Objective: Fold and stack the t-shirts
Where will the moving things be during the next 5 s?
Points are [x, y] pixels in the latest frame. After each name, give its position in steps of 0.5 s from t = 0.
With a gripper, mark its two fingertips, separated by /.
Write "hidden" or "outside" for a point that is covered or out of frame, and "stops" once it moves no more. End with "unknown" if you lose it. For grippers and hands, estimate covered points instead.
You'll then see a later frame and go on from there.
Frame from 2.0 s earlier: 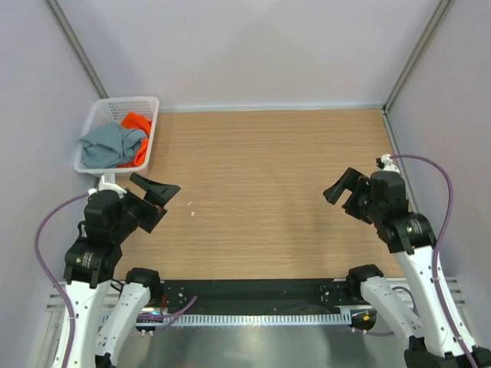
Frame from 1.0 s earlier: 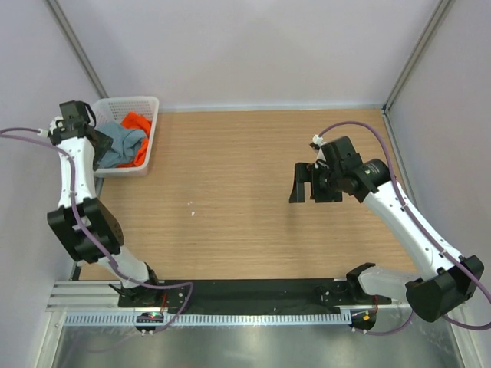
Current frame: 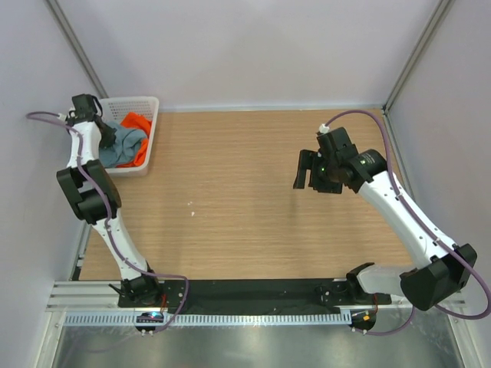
blue-grey t-shirt: [115, 146] [117, 137] [195, 183] [228, 205] [228, 205] [228, 205] [239, 199] [263, 190] [320, 170] [322, 166] [277, 199]
robot's left gripper: [112, 143]/[112, 143] [117, 92]/[117, 92] [182, 113]/[183, 112] [179, 183]/[195, 174] [176, 219]/[191, 208] [183, 224]/[198, 212] [197, 224]/[212, 213] [225, 220]/[245, 215] [223, 206]/[244, 202] [193, 189]/[215, 183] [152, 208]/[173, 197]
robot's right gripper: [294, 186]/[317, 189] [295, 188]/[313, 191] [293, 194]/[313, 196] [282, 210]/[303, 213] [246, 221]/[266, 217] [244, 239]/[255, 234] [279, 185]/[279, 185] [313, 144]/[313, 144] [354, 92]/[354, 92] [322, 63]/[322, 63] [194, 188]/[208, 186]

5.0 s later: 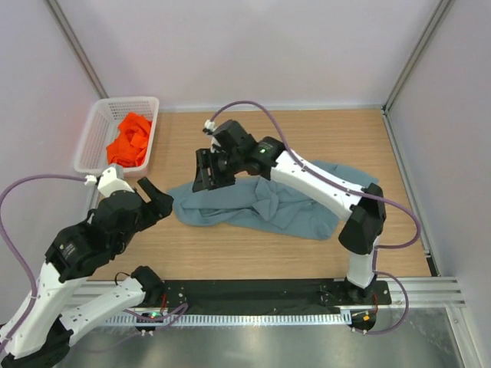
blue-grey t-shirt: [276, 201] [276, 201] [276, 201] [275, 200] [270, 198] [262, 188] stops
robot's left gripper: [152, 208]/[173, 197] [215, 210]/[237, 205] [255, 211]/[273, 206] [267, 205]/[267, 205] [248, 145]/[248, 145] [236, 118]/[236, 118] [206, 114]/[229, 111] [178, 195]/[199, 192] [170, 210]/[193, 204] [171, 211]/[190, 204] [166, 206]/[181, 200]
robot's right gripper: [194, 188]/[208, 186] [287, 174]/[308, 176] [294, 211]/[313, 216] [286, 218]/[301, 224] [284, 216]/[295, 221] [286, 216]/[296, 221] [287, 213]/[302, 219] [304, 218]/[321, 227] [314, 199]/[330, 210] [312, 196]/[321, 204] [314, 196]/[319, 202]

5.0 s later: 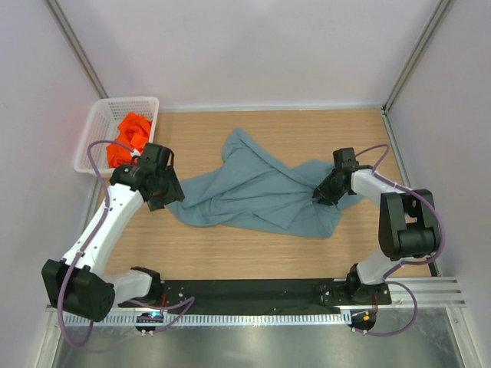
blue-grey t-shirt: [262, 192] [264, 192] [269, 190] [272, 189] [273, 188] [284, 176] [285, 144] [284, 113] [290, 127] [294, 136] [285, 196]
robot's left gripper: [166, 206]/[181, 200] [165, 207]/[179, 201] [172, 214]/[182, 209] [171, 220]/[180, 215] [176, 213]/[177, 213] [172, 199]/[172, 199] [153, 109]/[153, 109] [128, 69]/[128, 69] [124, 60]/[124, 60] [104, 66]/[104, 66] outside
robot's right gripper: [314, 197]/[318, 201] [326, 198]/[326, 198] [353, 199]/[353, 199] [351, 200]/[351, 200] [348, 201]/[348, 201] [347, 177]/[347, 177] [387, 65]/[387, 65] [471, 12]/[471, 12] outside outside outside

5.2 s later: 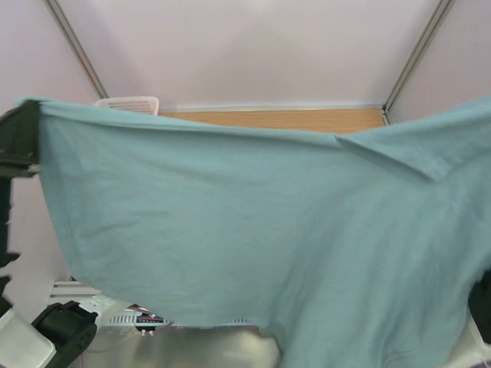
blue-grey t-shirt: [280, 226] [269, 221] [263, 213] [261, 204] [260, 205] [259, 211] [259, 215] stops
robot's left gripper: [43, 94]/[43, 94] [176, 130]/[176, 130] [185, 131]/[185, 131] [175, 122]/[175, 122] [177, 132]/[177, 132] [173, 148]/[173, 148] [169, 161]/[169, 161] [169, 171]/[169, 171] [168, 173]/[168, 173] [167, 177]/[168, 176] [166, 174]/[174, 171]
robot's right gripper: outside [393, 91]/[393, 91] [351, 110]/[351, 110] [346, 94]/[346, 94] [328, 115]/[328, 115] [339, 147]/[339, 148] [342, 165]/[342, 165] [340, 180]/[340, 180] [340, 182]/[340, 182] [336, 188]/[337, 188] [334, 208]/[334, 208]

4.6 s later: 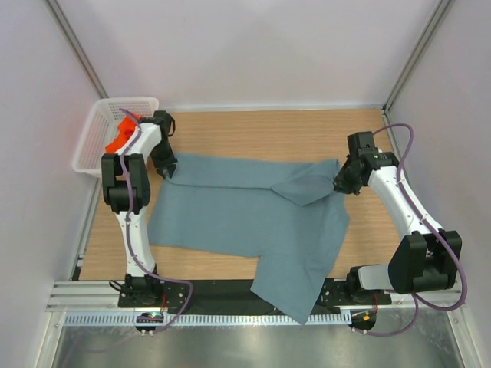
robot's left gripper: [166, 178]/[170, 177] [168, 172]/[177, 169] [180, 162]/[187, 159] [186, 165]/[191, 163] [186, 168]/[192, 165] [186, 168]/[191, 165] [186, 168]/[194, 164] [180, 172]/[191, 167] [189, 197]/[201, 192] stops
robot's right gripper: [336, 189]/[336, 189] [332, 213]/[332, 213] [335, 169]/[342, 175] [330, 160]/[338, 165] [338, 162]/[338, 162] [341, 171]/[341, 171] [334, 152]/[339, 155] [316, 155]/[331, 156] [293, 201]/[304, 198] [295, 201]/[298, 200] [297, 201]/[298, 201]

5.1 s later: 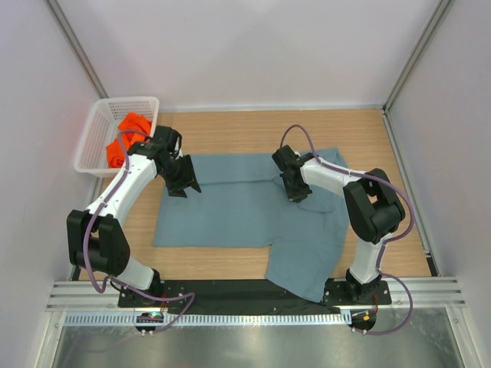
robot's left gripper: [189, 196]/[200, 191] [189, 196]/[200, 191] [187, 197]/[199, 192] [187, 193]/[199, 188] [187, 194]/[199, 189] [185, 192]/[196, 187] [177, 188]/[187, 183] [174, 186]/[184, 181] [175, 180]/[185, 174] [186, 167]/[195, 161] [190, 171]/[198, 165]
robot's right gripper: [298, 201]/[298, 201] [313, 178]/[313, 178] [307, 165]/[315, 165] [304, 179]/[311, 179] [303, 180]/[310, 181] [305, 182]/[305, 182] [300, 198]/[301, 198] [287, 206]/[287, 206] [287, 181]/[299, 189] [335, 138]/[347, 147] [329, 146]/[340, 151]

